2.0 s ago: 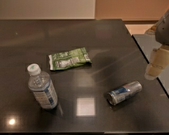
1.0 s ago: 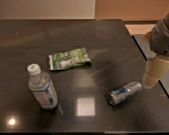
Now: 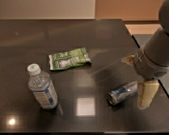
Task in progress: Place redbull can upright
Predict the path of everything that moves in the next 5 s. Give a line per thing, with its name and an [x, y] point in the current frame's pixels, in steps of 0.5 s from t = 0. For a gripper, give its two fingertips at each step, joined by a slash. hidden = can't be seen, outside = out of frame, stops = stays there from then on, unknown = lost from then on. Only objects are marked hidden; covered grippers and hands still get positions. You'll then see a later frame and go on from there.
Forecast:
blue and silver Red Bull can: [125, 93] [125, 93] [125, 93] [125, 93] [125, 93] [126, 92] [126, 86] [125, 76] [121, 67] [118, 62] [116, 59]
robot gripper: [122, 60]/[142, 108] [117, 66]/[141, 113] [114, 70]/[142, 115] [114, 75]/[139, 113] [117, 85]/[130, 104] [119, 85]/[130, 100] [120, 80]/[131, 94] [117, 71]/[130, 83] [113, 62]/[128, 72] [109, 58]/[124, 67] [107, 55]/[122, 64]

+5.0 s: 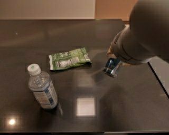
blue and silver Red Bull can: [116, 59] [114, 58] [112, 58] [110, 60] [107, 62] [104, 63] [102, 62] [104, 64] [106, 66] [109, 68] [112, 71]
robot gripper: [107, 55]/[122, 64] [106, 55]/[121, 63] [104, 57]/[119, 64] [102, 60]/[115, 63] [100, 63]/[111, 61] [98, 65]/[108, 60] [96, 65]/[106, 59] [98, 67]/[107, 60] [100, 69]/[110, 62] [103, 72]/[113, 65] [106, 76]/[117, 68]

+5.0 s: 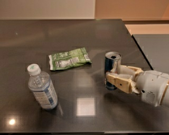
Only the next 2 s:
blue and silver Red Bull can: [112, 71] [113, 74] [114, 77] [114, 79] [115, 81]
robot gripper: [106, 76]/[117, 68] [107, 79]/[118, 72] [108, 82]/[119, 74] [108, 84]/[119, 76] [109, 86]/[120, 78]

